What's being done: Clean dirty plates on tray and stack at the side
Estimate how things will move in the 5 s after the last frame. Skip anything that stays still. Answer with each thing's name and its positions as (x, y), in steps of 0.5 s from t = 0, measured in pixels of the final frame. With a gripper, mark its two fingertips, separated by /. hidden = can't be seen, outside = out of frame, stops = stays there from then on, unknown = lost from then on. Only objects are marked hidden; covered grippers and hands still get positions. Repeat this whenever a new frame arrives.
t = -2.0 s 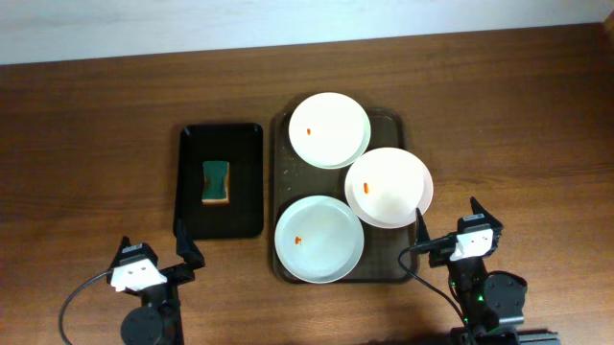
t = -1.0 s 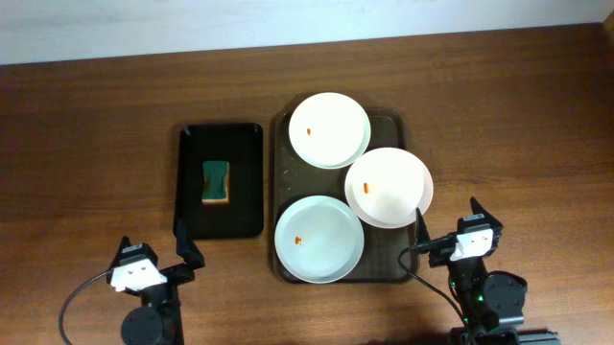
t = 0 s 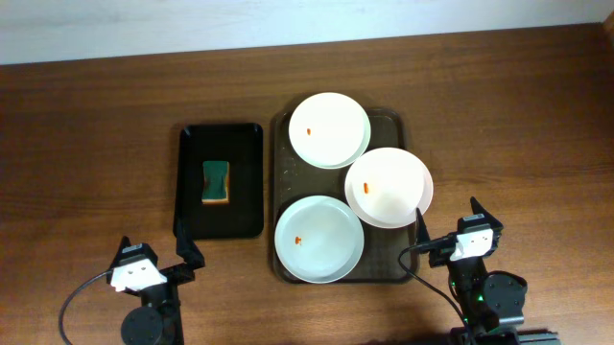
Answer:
green and orange sponge: (216, 182) (216, 182) (216, 182) (216, 183) (216, 185) (219, 183) (224, 181) (227, 181) (227, 190) (228, 192) (227, 186)
robot's left gripper: (128, 238)/(177, 222) (109, 221)/(166, 210) (139, 152)/(193, 148) (168, 159)/(216, 155) (204, 178)/(227, 175) (209, 177)/(225, 176) (223, 183)/(223, 183) (218, 179)/(234, 178) (217, 180)/(230, 179) (229, 187)/(229, 187) (223, 172)/(223, 172)
robot's right gripper: (420, 210)/(471, 200) (419, 204)/(472, 185) (401, 133)/(447, 122) (392, 152)/(434, 149) (396, 157)/(437, 156) (396, 157)/(437, 156) (396, 158)/(437, 156) (396, 158)/(437, 157) (396, 158)/(437, 157) (396, 159)/(437, 158) (395, 164)/(435, 165)

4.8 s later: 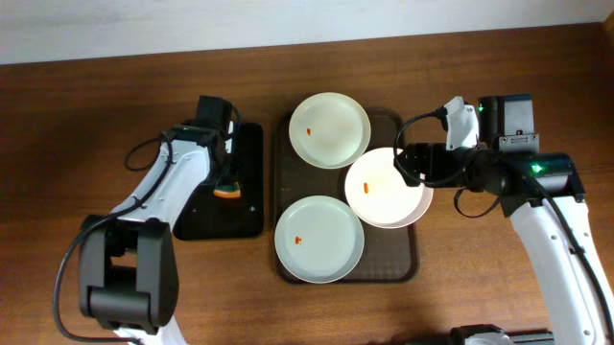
green and orange sponge: (227, 183) (226, 190) (227, 192) (227, 177) (255, 127) (307, 101) (327, 133) (311, 143) (271, 142) (226, 173) (218, 180)
cream plate: (329, 130) (329, 130) (329, 130) (329, 130) (329, 130) (329, 130) (335, 147) stops
pale pink plate: (389, 188) (389, 188) (389, 188) (389, 188) (389, 188) (389, 188) (399, 202) stops
robot's left gripper: (227, 177)/(227, 177) (214, 182)/(233, 181) (209, 181)/(238, 180) (225, 188)/(225, 188) (255, 128)/(255, 128) (303, 103)/(303, 103) (328, 133)/(328, 133) (313, 151)/(313, 151) (263, 128)/(263, 128) (217, 169)/(217, 169) (180, 140)/(226, 133)
robot's right gripper: (396, 161)/(437, 161) (395, 167)/(432, 167) (395, 167)/(432, 167) (396, 164)/(434, 165) (394, 146)/(419, 148) (359, 129)/(368, 128) (370, 144)/(372, 144) (371, 146)/(373, 146) (369, 147)/(371, 147) (377, 127)/(380, 127) (366, 136)/(376, 135)

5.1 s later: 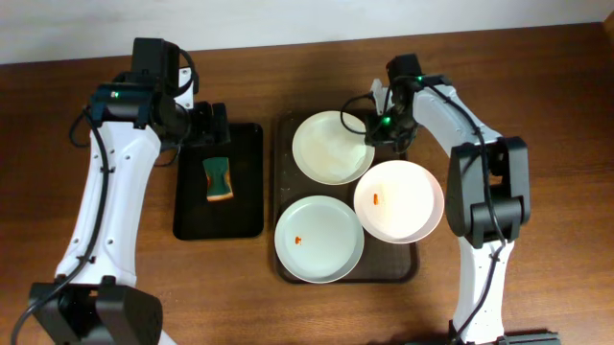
cream plate: (333, 148) (297, 142) (263, 140) (249, 138) (311, 124) (433, 143) (495, 168) (497, 172) stops
pale pink plate: (399, 202) (399, 202) (399, 202) (399, 202) (399, 202) (399, 202) (399, 202) (398, 192) (396, 175) (374, 166) (354, 161)
robot's left gripper: (177, 138)/(225, 131) (157, 132)/(211, 124) (150, 134)/(205, 126) (150, 136)/(205, 128) (150, 136)/(205, 129) (150, 136)/(205, 129) (150, 136)/(205, 129) (150, 135)/(205, 127) (150, 135)/(205, 127) (150, 133)/(205, 126) (153, 140)/(207, 132)
robot's right gripper: (366, 143)/(374, 143) (371, 121)/(371, 121) (289, 118)/(290, 118) (280, 116)/(281, 116) (326, 124)/(326, 123) (506, 144)/(506, 144) (516, 188)/(529, 204) (433, 189)/(461, 198) (438, 198)/(438, 198) (392, 169)/(392, 169) (390, 162)/(398, 162)

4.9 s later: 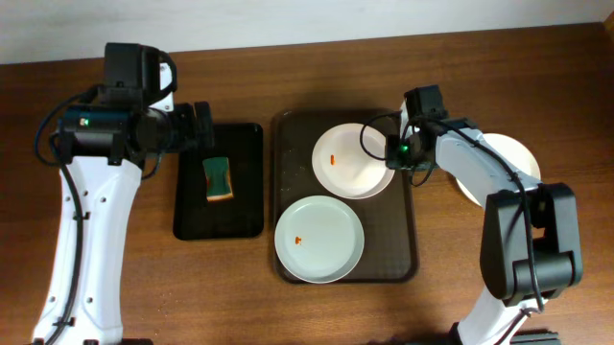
green and orange sponge: (218, 179) (220, 181) (222, 183) (221, 185) (220, 184) (221, 185) (222, 187) (223, 190) (240, 132) (336, 158) (344, 161)
robot's left gripper: (150, 134)/(205, 127) (176, 150)/(215, 145) (223, 179)/(224, 179) (204, 176)/(235, 172) (210, 172)/(226, 170) (222, 175)/(235, 173) (222, 183)/(222, 183) (222, 182)/(222, 182) (231, 120)/(231, 120) (349, 148)/(349, 148) (330, 151)/(330, 151)
robot's right gripper: (389, 159)/(401, 159) (391, 162)/(392, 162) (392, 163)/(392, 163) (392, 164)/(392, 164) (392, 164)/(392, 164) (391, 164)/(392, 164) (390, 165)/(391, 165) (390, 165)/(391, 165) (389, 166)/(390, 166) (389, 167)/(389, 167) (387, 171)/(388, 171)

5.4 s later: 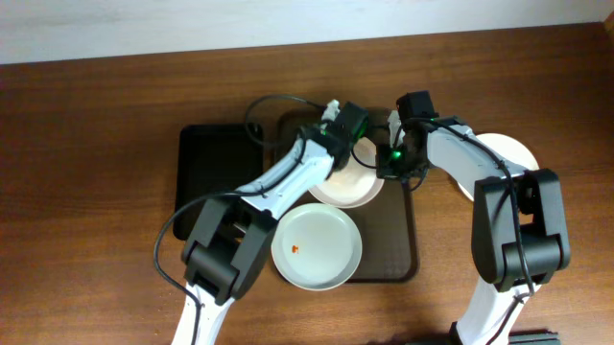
green and orange sponge: (340, 161) (252, 156) (222, 185) (222, 185) hidden (221, 181) stops
pale pink plate: (345, 171) (349, 165) (301, 154) (229, 144) (241, 143) (309, 140) (457, 135) (497, 172) stops
pale blue plate: (317, 246) (318, 250) (318, 250) (318, 250) (318, 250) (318, 250) (318, 250) (318, 250) (326, 254) (334, 236) (341, 205)
robot's left gripper: (303, 143)/(303, 143) (220, 136)/(220, 136) (136, 143)/(186, 128) (61, 151)/(119, 124) stops
robot's right gripper: (383, 174)/(383, 174) (388, 171)/(388, 171) (335, 139)/(336, 139) (251, 117)/(252, 117) (252, 114)/(252, 114) (344, 116)/(345, 116) (526, 178)/(527, 178) (448, 164)/(466, 176) (363, 251)/(369, 249) (382, 193)/(391, 191) (379, 195)/(380, 194)

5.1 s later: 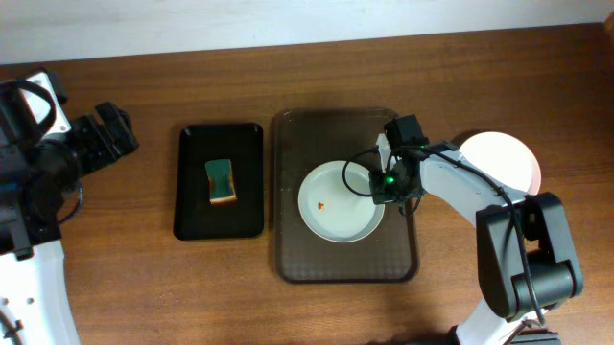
green and orange sponge: (221, 181) (221, 182) (221, 183) (225, 196) (221, 202) (217, 206) (223, 184) (259, 171) (313, 176) (290, 165) (231, 148)
pale blue plate: (342, 201) (341, 201) (340, 200) (340, 200) (340, 200) (340, 200) (341, 194) (344, 187) (348, 183) stops
robot's left gripper: (68, 144)/(125, 118) (196, 172)/(220, 166) (211, 182)/(229, 179) (229, 205)/(230, 205) (221, 184)/(226, 183) (201, 192)/(225, 189) (219, 197)/(219, 197) (284, 134)/(284, 134) (348, 175)/(348, 175) (310, 166)/(310, 166) (211, 139)/(211, 139)
robot's right gripper: (379, 195)/(379, 195) (379, 196)/(379, 196) (379, 196)/(379, 196) (379, 196)/(379, 196) (379, 196)/(379, 196) (379, 196)/(379, 196) (379, 195)/(379, 195) (390, 184)/(390, 184) (390, 185)/(390, 185) stops

